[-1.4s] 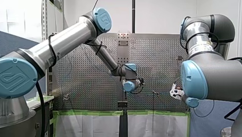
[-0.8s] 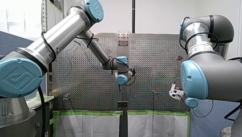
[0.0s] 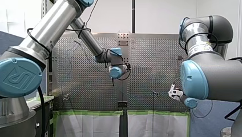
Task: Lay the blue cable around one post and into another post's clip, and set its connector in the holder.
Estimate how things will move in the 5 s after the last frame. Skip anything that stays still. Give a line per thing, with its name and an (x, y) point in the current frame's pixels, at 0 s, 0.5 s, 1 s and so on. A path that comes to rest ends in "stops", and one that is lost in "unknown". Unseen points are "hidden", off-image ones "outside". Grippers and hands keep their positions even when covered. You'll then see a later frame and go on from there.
blue cable with connector: (104, 68) (105, 67) (106, 67) (107, 66) (106, 73) (106, 78) (109, 76) (112, 72) (114, 72) (115, 72) (117, 73)
robot's left gripper: (129, 67) (125, 61) (120, 56) (117, 59) (113, 71) (108, 78) (102, 87) (100, 89) stops
robot's right gripper: (177, 92) (176, 92) (176, 92) (175, 92) (175, 92) (179, 92) (179, 88) (179, 78) (176, 70) (175, 61) (177, 52)

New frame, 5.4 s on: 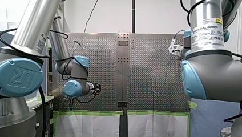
blue cable with connector: (118, 72) (118, 73) (118, 75) stops
robot's right gripper: (179, 48) (180, 52) (182, 57) (183, 55) (183, 60) (183, 58) (181, 57) stops

